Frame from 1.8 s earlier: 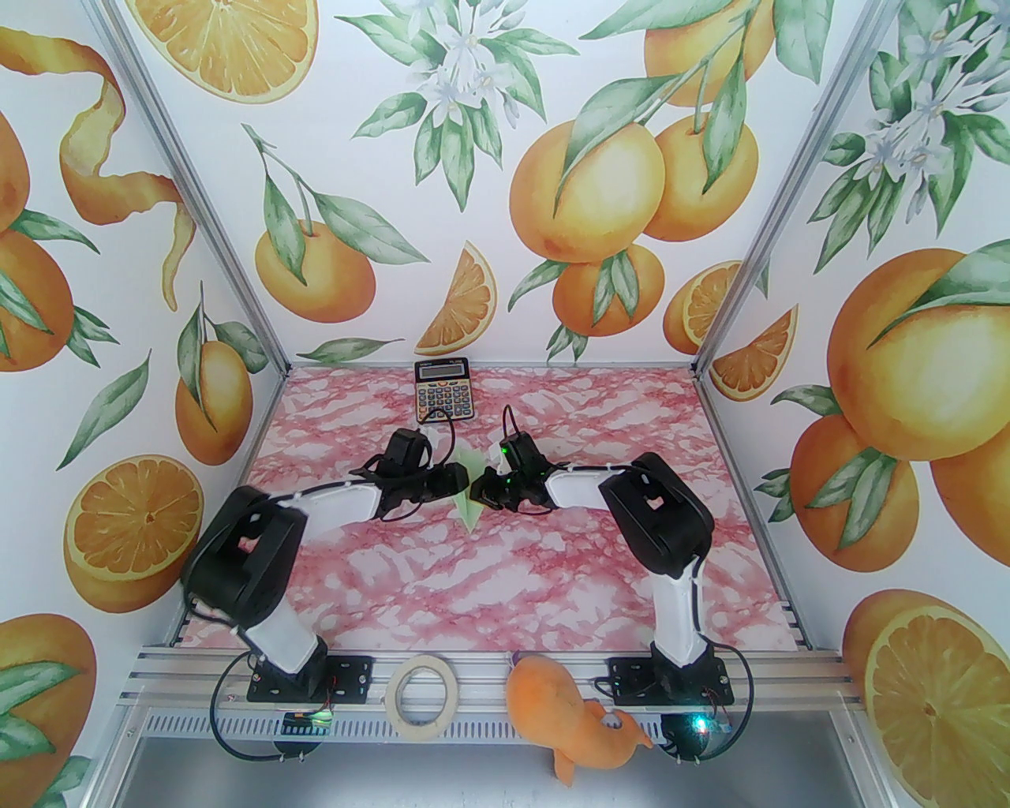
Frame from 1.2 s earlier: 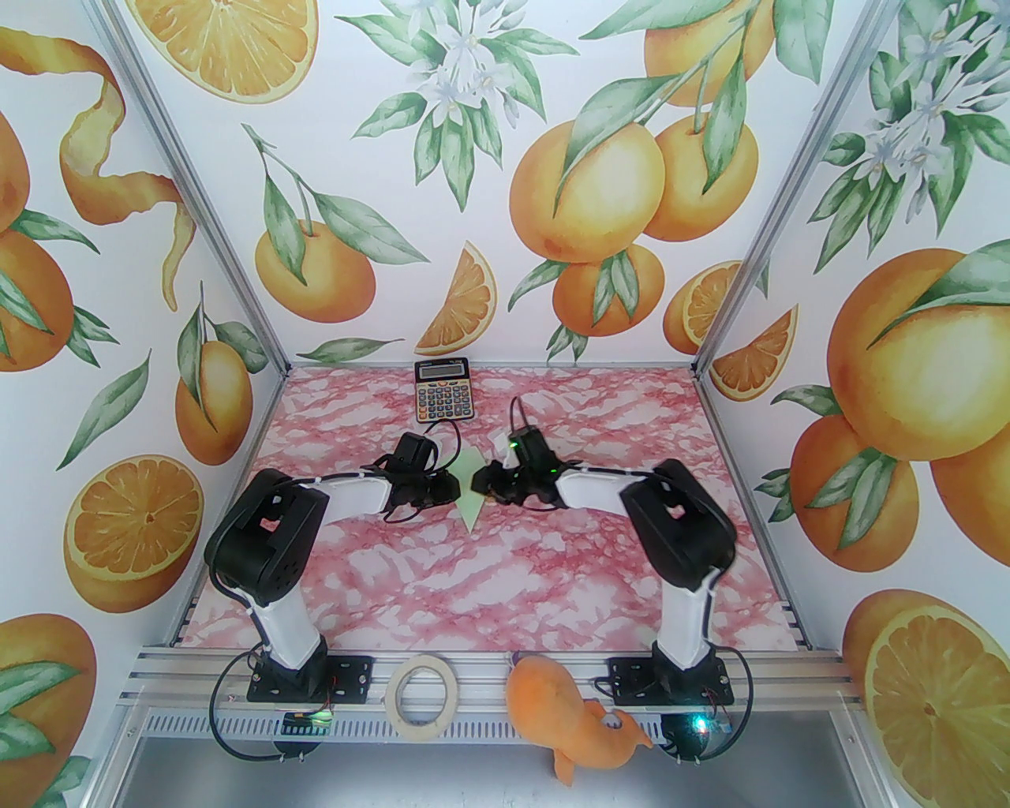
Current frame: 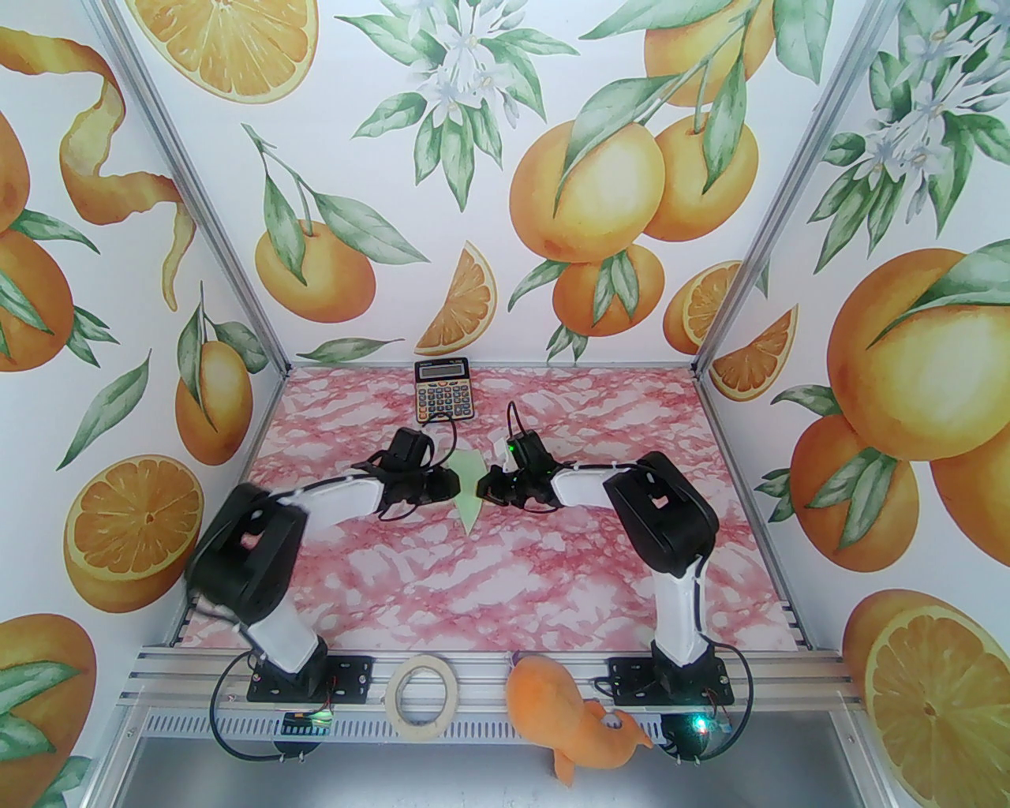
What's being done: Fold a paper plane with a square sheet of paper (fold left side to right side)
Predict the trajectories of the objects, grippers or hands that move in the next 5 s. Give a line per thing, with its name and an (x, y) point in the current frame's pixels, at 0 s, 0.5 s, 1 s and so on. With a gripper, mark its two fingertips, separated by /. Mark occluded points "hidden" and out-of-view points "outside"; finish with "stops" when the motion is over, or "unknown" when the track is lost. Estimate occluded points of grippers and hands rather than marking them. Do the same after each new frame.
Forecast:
right gripper: (478, 489)/(480, 497) (477, 491)/(478, 499) (476, 490)/(478, 497) (475, 493)/(477, 501) (474, 505)/(477, 514) (473, 513)/(477, 522) (476, 510)/(480, 519) (483, 494)/(488, 503) (489, 478)/(495, 488) (484, 478)/(489, 487) (479, 478)/(484, 486)

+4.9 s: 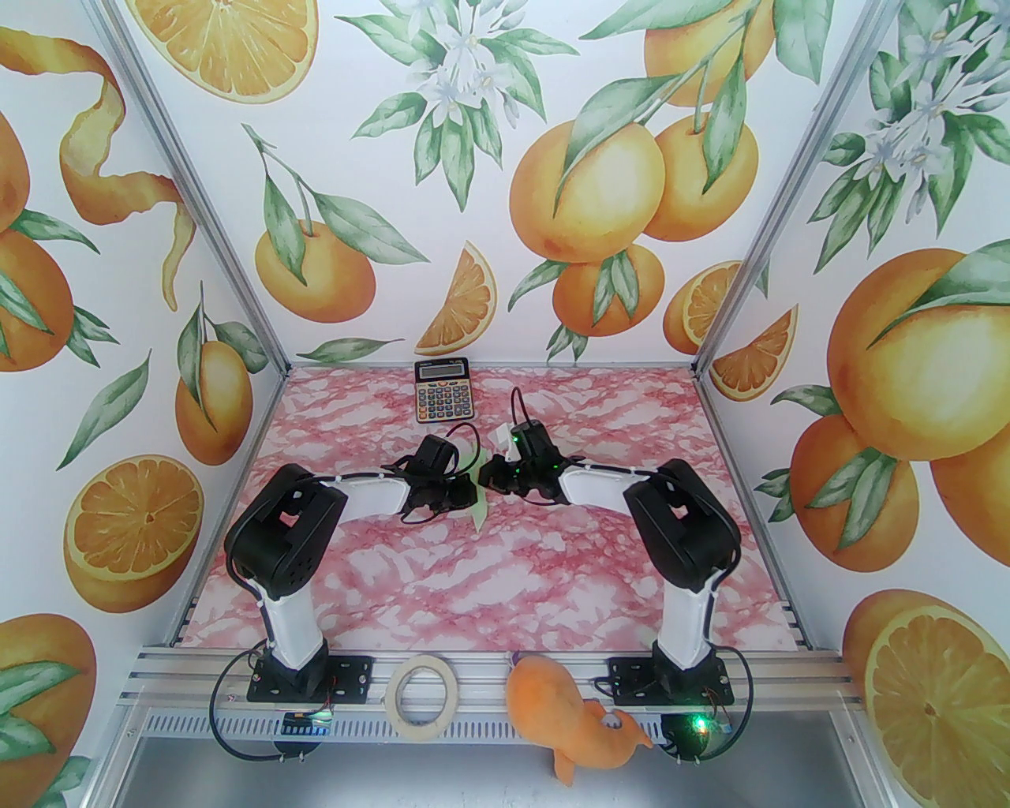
left gripper: (475, 500)/(475, 492) (475, 500)/(475, 492) (468, 504)/(468, 496) (464, 507)/(464, 499) (464, 507)/(464, 499) (457, 504)/(456, 496) (445, 494)/(442, 486) (444, 482)/(440, 474) stops
right gripper: (480, 478)/(484, 486) (477, 478)/(480, 486) (474, 479)/(477, 487) (469, 480)/(472, 488) (462, 480)/(465, 488) (458, 480)/(461, 488) (453, 481)/(456, 489) stops

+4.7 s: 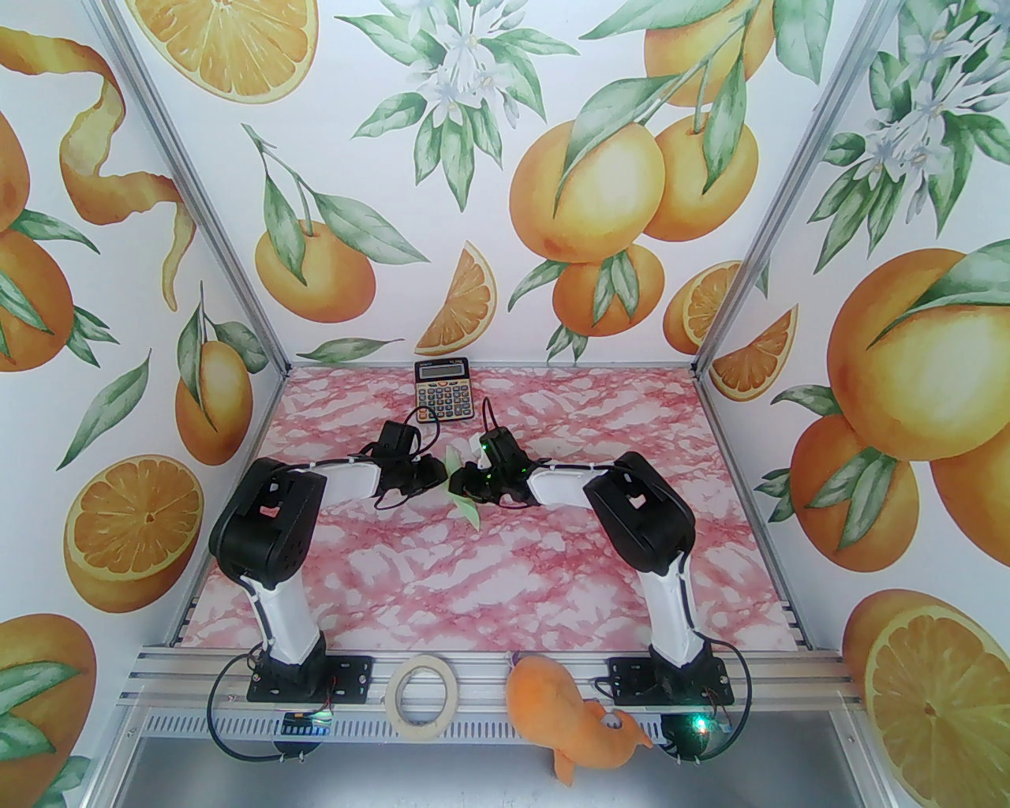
right gripper: (450, 484)/(451, 492) (452, 487)/(454, 495) (453, 488)/(454, 496) (453, 488)/(454, 496) (469, 498)/(471, 506) (481, 507)/(484, 516) (479, 507)/(485, 519) (473, 507)/(478, 519) (473, 508)/(477, 518) (472, 513)/(475, 521) (472, 523)/(475, 530)

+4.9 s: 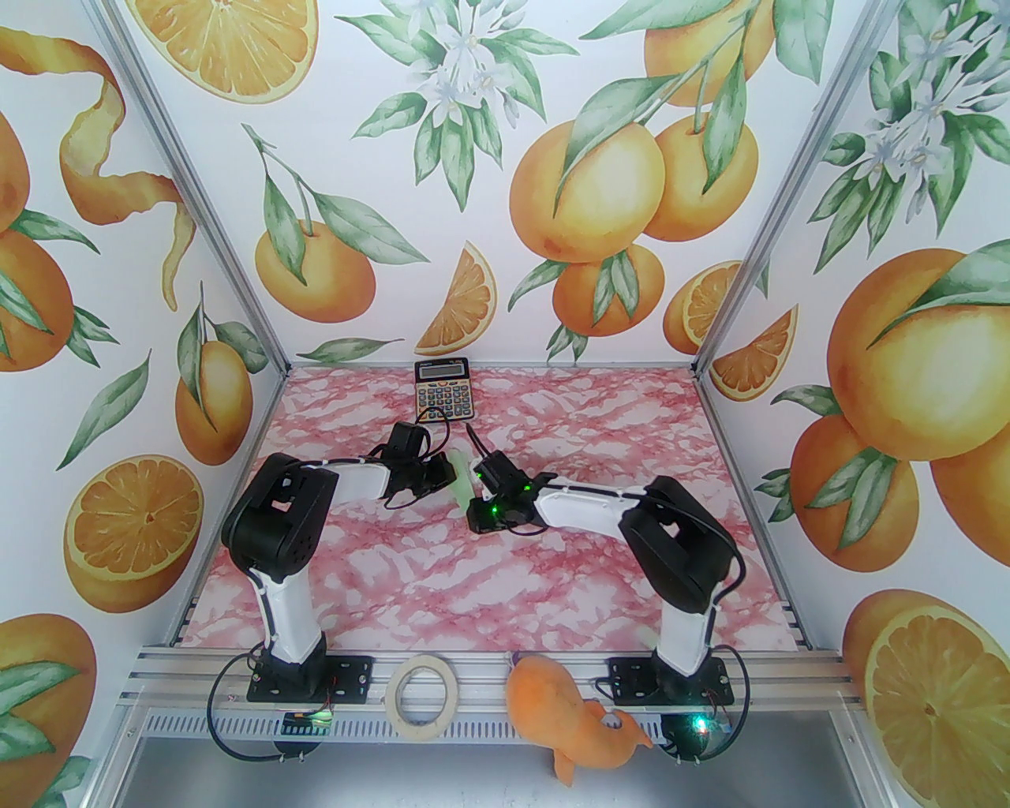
right gripper: (472, 522)/(475, 529) (473, 527)/(477, 533) (470, 527)/(473, 533) (469, 527)/(472, 533) (469, 527)/(472, 533) (469, 527)/(472, 533) (469, 527)/(472, 533) (470, 521)/(473, 528) (474, 508)/(478, 516) stops

